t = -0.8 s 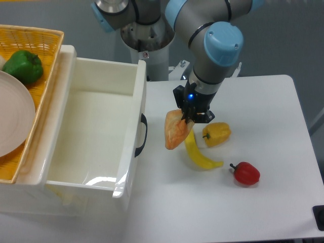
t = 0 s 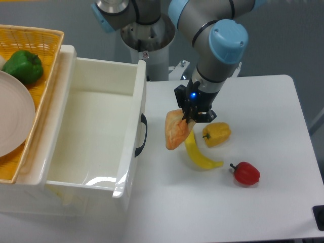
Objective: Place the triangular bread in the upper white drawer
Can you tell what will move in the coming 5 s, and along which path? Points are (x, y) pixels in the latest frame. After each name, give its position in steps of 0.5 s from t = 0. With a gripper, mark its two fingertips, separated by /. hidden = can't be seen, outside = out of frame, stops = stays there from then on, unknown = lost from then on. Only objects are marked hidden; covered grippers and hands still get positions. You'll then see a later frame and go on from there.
triangular bread: (178, 128) (181, 129) (186, 130) (178, 127) (158, 120) (135, 114) (108, 111) (95, 114) (96, 122) (107, 132) (109, 134)
gripper: (186, 123)/(184, 121) (189, 124)/(186, 122) (197, 126)/(194, 124) (190, 122)/(187, 120) (167, 114)/(163, 112) (142, 107)/(138, 105) (116, 103)/(111, 101) (103, 106)/(96, 103) (107, 113)/(82, 99) (106, 113)/(79, 97) (127, 112)/(99, 97)

